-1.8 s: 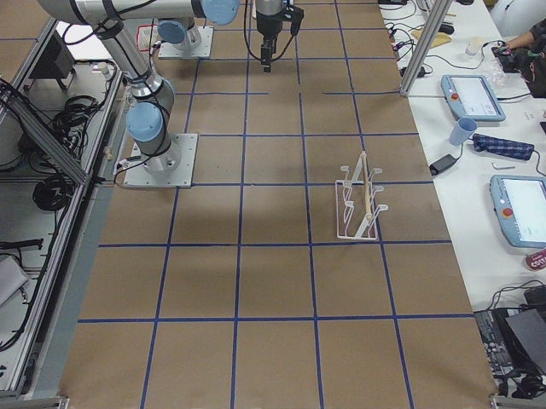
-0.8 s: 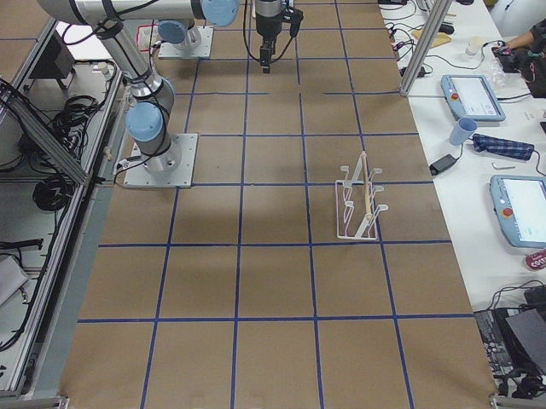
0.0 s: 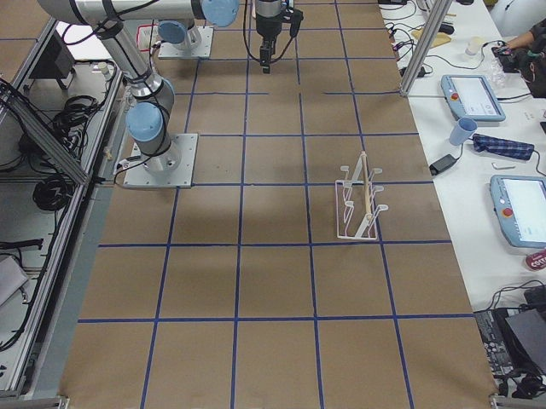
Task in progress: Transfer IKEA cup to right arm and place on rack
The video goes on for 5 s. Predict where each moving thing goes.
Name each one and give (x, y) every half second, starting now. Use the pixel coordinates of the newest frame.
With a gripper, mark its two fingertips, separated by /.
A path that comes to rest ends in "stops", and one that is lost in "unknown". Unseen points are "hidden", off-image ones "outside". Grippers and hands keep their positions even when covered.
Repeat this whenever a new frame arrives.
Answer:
robot's right gripper: (272, 55)/(267, 73) (272, 56)/(267, 73) (272, 56)/(266, 74) (272, 57)/(266, 74) (272, 57)/(266, 75) (277, 51)/(271, 70) (297, 34)/(288, 59) (310, 13)/(301, 40) (318, 8)/(310, 36) outside/(303, 24) outside/(291, 15)

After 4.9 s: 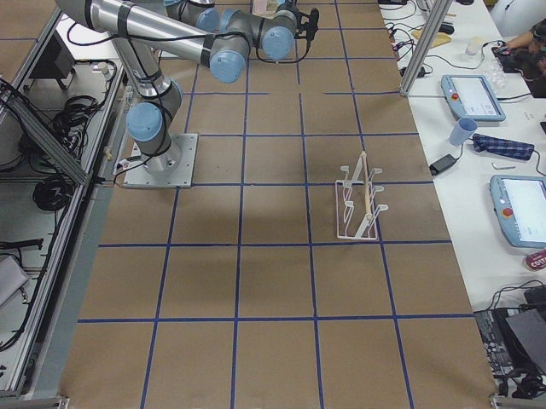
robot's right gripper: outside/(291, 17) outside/(291, 13) outside/(294, 14) outside/(294, 16) outside/(295, 19) outside/(290, 17) outside/(287, 14) outside/(287, 12) outside/(286, 10) outside/(285, 7) outside/(282, 4)

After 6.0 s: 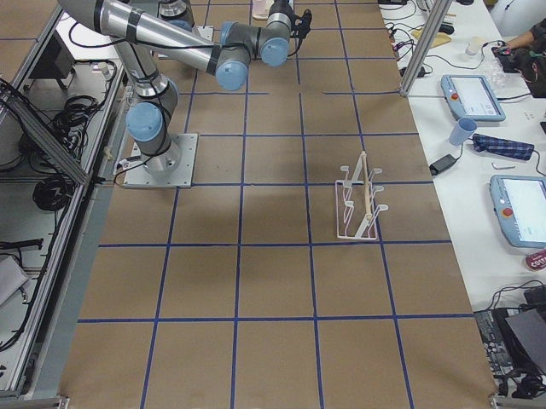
white cup: hidden hidden hidden hidden hidden (299, 86) (306, 107) (317, 125) (329, 143) (334, 150) (338, 156)
robot's left gripper: (282, 4)/outside (284, 0)/outside outside outside outside outside outside/(281, 0) outside stops
robot's right gripper: outside/(284, 0) outside/(288, 2) outside/(294, 5) (307, 8)/(301, 26) (308, 41)/(301, 59) (302, 73)/(299, 90) (308, 93)/(310, 108) (324, 111)/(330, 124) (331, 128)/(337, 143) (338, 137)/(344, 151) (343, 146)/(349, 161)

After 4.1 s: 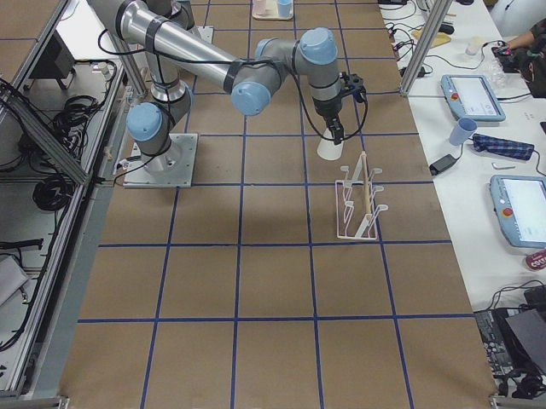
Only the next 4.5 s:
white cup: (330, 145) (334, 151) (338, 156) (343, 162) (343, 167) (344, 173) stops
robot's right gripper: (332, 129)/(338, 144) (338, 139)/(345, 153) (343, 147)/(349, 161) (344, 148)/(350, 163) (344, 153)/(350, 168) (343, 159)/(348, 174) (341, 155)/(348, 175) (327, 128)/(331, 150) (301, 91)/(300, 112) (270, 71)/(267, 90)

